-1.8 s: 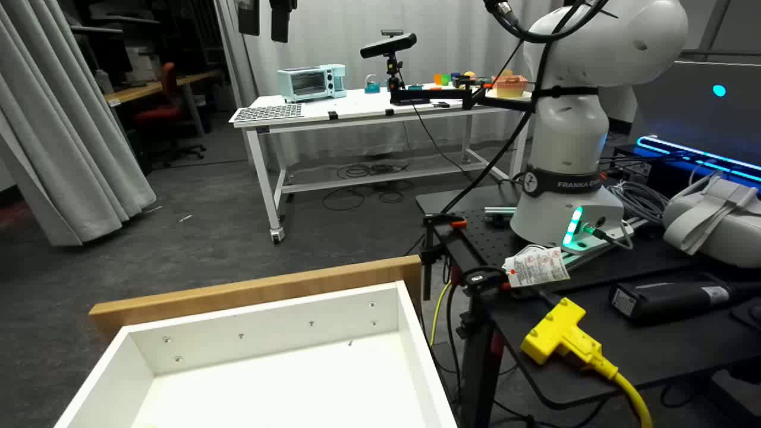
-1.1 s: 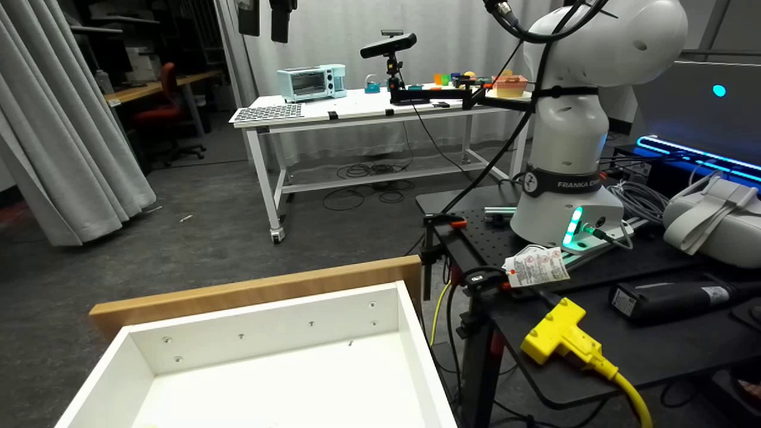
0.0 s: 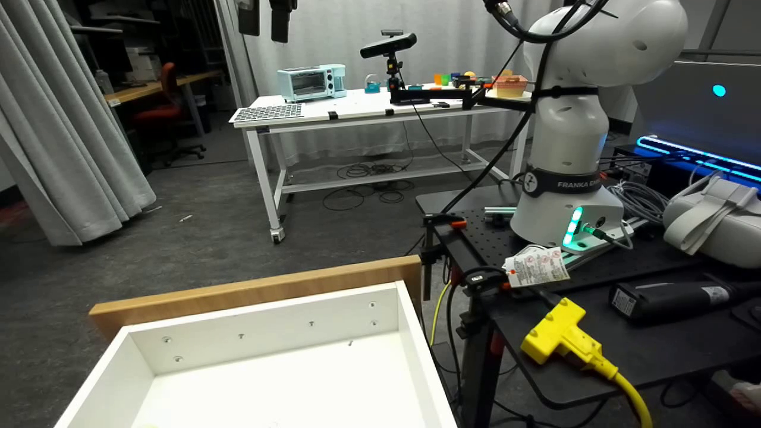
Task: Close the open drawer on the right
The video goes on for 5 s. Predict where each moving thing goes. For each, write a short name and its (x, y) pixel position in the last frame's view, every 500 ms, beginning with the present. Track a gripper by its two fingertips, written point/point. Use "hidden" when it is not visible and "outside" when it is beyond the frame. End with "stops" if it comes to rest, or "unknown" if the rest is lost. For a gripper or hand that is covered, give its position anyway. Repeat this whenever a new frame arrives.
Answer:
gripper: (278, 41)/(250, 35) (278, 41)/(250, 35) (278, 41)/(250, 35) (279, 43)/(252, 37) (282, 46)/(256, 41) (288, 48)/(263, 45) (296, 53)/(274, 52) (325, 127)/(309, 144) (326, 131)/(310, 148) (314, 171)/(301, 195) (310, 187)/(299, 214)

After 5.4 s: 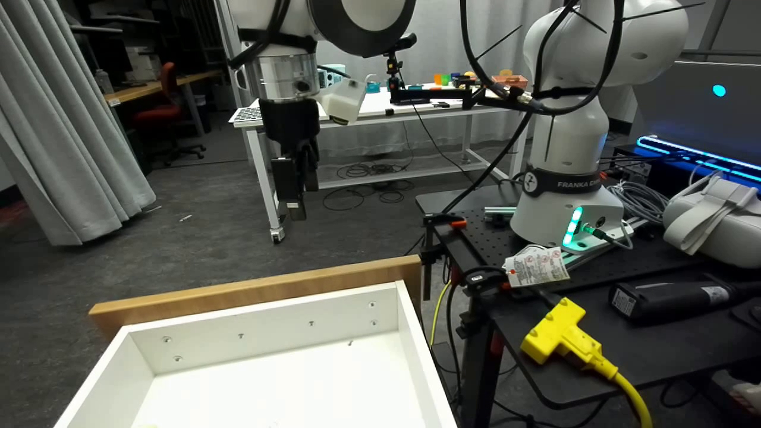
white drawer with wooden front: (262, 354) (262, 354) (262, 354) (287, 373) (313, 393) (333, 408) hidden hidden hidden hidden hidden
gripper: (311, 191)/(299, 218) (305, 225)/(293, 254) (292, 259)/(279, 286) (285, 300)/(278, 310) (291, 349)/(291, 350) (302, 414)/(302, 414) outside outside outside (258, 383)/(258, 384) (109, 294)/(108, 294)

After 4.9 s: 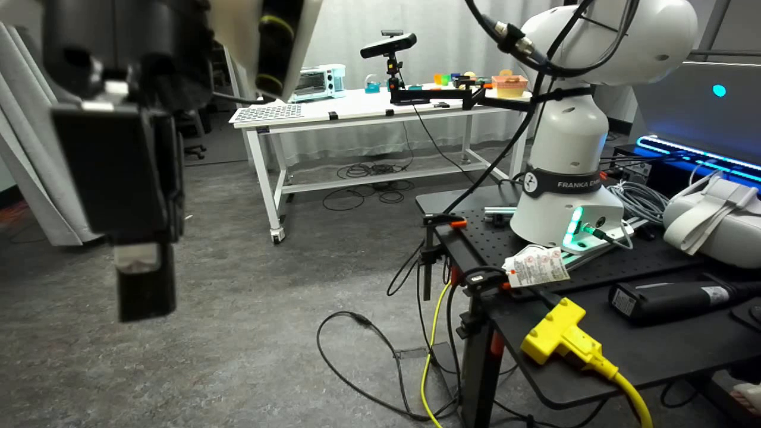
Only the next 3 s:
gripper: (158, 317)/(157, 317) outside outside outside outside outside outside

